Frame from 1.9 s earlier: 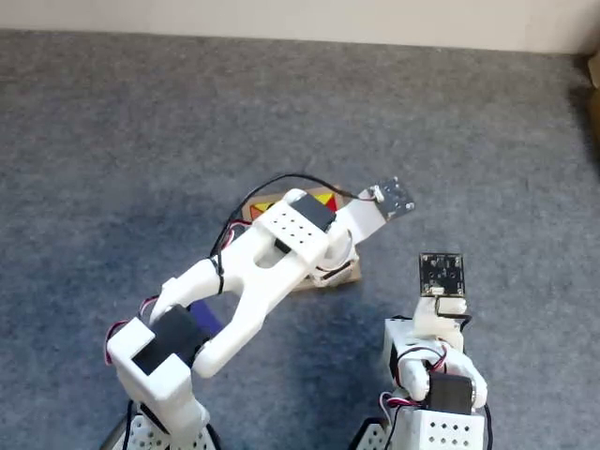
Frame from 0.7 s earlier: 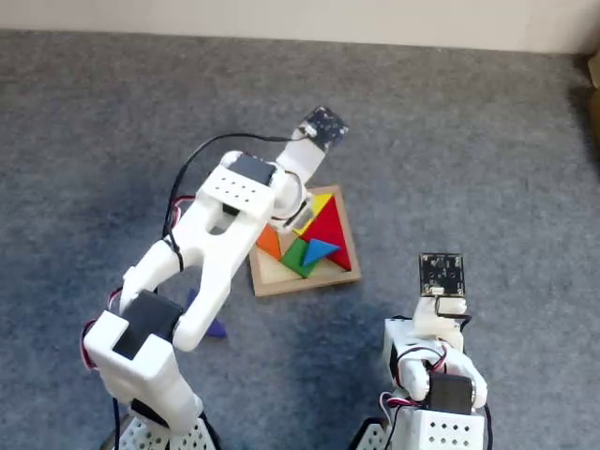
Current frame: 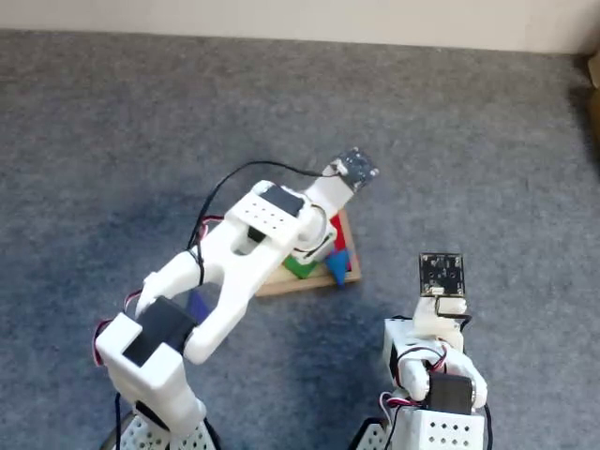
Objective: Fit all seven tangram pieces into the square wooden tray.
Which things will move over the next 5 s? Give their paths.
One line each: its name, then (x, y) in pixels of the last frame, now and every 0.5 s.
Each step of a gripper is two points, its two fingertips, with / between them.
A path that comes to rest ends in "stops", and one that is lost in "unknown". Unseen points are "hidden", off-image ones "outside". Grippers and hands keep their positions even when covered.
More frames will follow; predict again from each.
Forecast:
light blue triangle piece: (337, 264) (342, 268) (342, 268) hidden hidden hidden (327, 259) (327, 259) (327, 260) (325, 265) (325, 269)
left gripper: (325, 254)/(304, 238) (329, 253)/(306, 239) (338, 267)/(317, 255) (344, 276)/(324, 262) (335, 273)/(318, 258) (326, 270)/(311, 254) (321, 270)/(304, 251) (322, 258)/(302, 243) (327, 250)/(308, 242) (331, 255)/(314, 249) (332, 259)/(314, 252)

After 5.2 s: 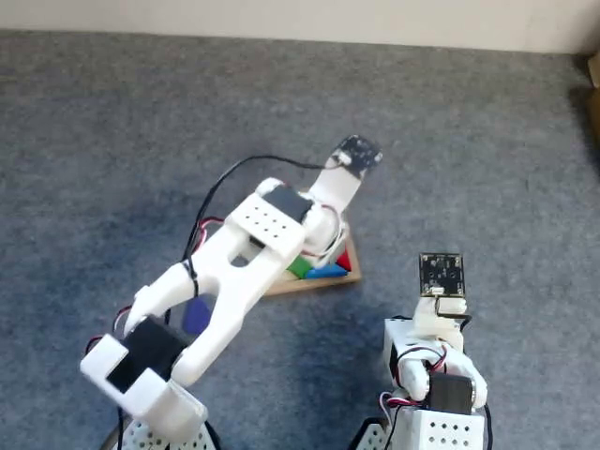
purple triangle piece: (201, 319) (201, 319) (201, 319) (201, 319) (201, 319) (201, 319) (201, 319) (203, 312) (210, 297) (217, 281) (254, 270)
left gripper: (333, 257)/(312, 249) (319, 278)/(299, 266) (291, 251)/(265, 245) (271, 269)/(237, 270) (252, 287)/(208, 296) (234, 303)/(186, 316) (222, 309)/(188, 319) (218, 307)/(191, 315) (223, 291)/(198, 299) (228, 276)/(205, 284) (264, 264)/(242, 272)

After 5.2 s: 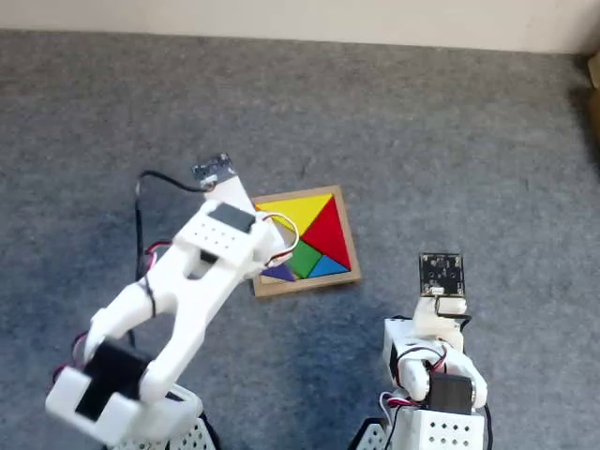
left gripper: (278, 259)/(257, 267) (300, 235)/(261, 255) (324, 207)/(262, 241) (319, 222)/(261, 253) (314, 237)/(258, 263) (311, 224)/(256, 247) (280, 230)/(240, 246) (248, 235)/(224, 245) (222, 238)/(207, 242) (208, 233)/(194, 234) (207, 220)/(192, 221)

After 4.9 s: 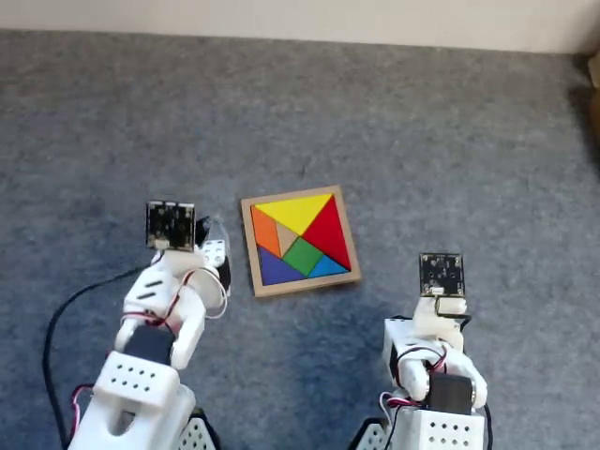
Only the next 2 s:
left gripper: (207, 218)/(192, 219) (205, 228)/(190, 229) (197, 265)/(184, 264) (193, 287)/(182, 285) (193, 287)/(182, 285)

